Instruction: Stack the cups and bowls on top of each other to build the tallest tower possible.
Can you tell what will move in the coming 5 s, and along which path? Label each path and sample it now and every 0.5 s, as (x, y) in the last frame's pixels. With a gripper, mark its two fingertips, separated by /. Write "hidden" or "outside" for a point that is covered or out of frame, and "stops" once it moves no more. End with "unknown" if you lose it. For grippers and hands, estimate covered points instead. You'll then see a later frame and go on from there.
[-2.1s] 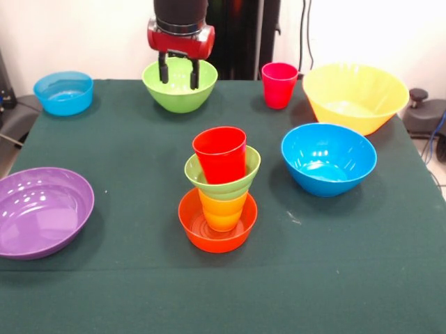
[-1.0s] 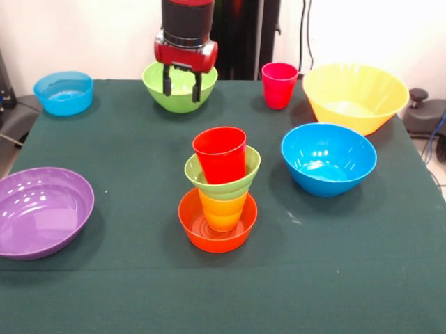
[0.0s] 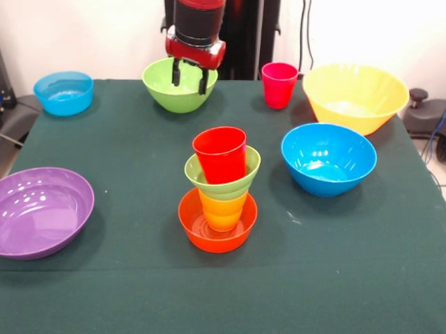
gripper: (200, 94)/(181, 87) (195, 88)/(177, 81) (200, 88)/(183, 81) (205, 96)/(188, 89) (211, 98)/(194, 91) (212, 95)/(195, 88) (206, 91)/(190, 83) (199, 86)/(183, 78) (206, 87)/(190, 78) (213, 91)/(196, 82) (216, 91)/(200, 82)

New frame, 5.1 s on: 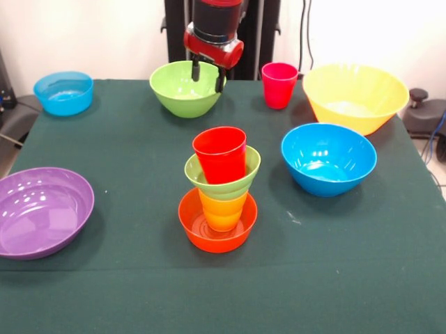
light green bowl: (187, 88) (187, 88) (187, 88) (187, 88) (185, 88) (176, 85) (166, 72) (152, 55) (142, 51) (138, 53) (151, 65)
gripper: (217, 91)/(200, 82) (219, 91)/(202, 83) (219, 97)/(203, 89) (218, 105)/(202, 97) (212, 112)/(196, 104) (202, 105)/(201, 104) (193, 87)/(193, 87) (182, 64)/(182, 64) (172, 64)/(172, 64) (173, 65)/(173, 65) (191, 77)/(191, 77)

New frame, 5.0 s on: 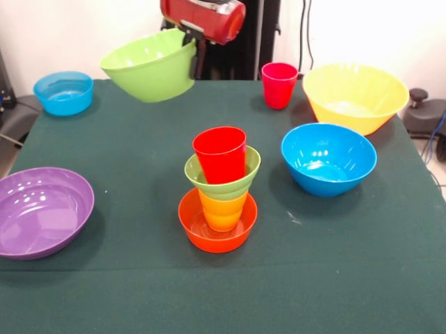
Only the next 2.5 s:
light green bowl: (151, 65) (183, 78) (208, 81) (225, 90) (247, 100) (229, 99)
gripper: (193, 79)/(193, 79) (232, 92)/(232, 92) (255, 96)/(255, 96) (276, 111)/(276, 111) (290, 122)/(290, 122) (274, 118)/(274, 118)

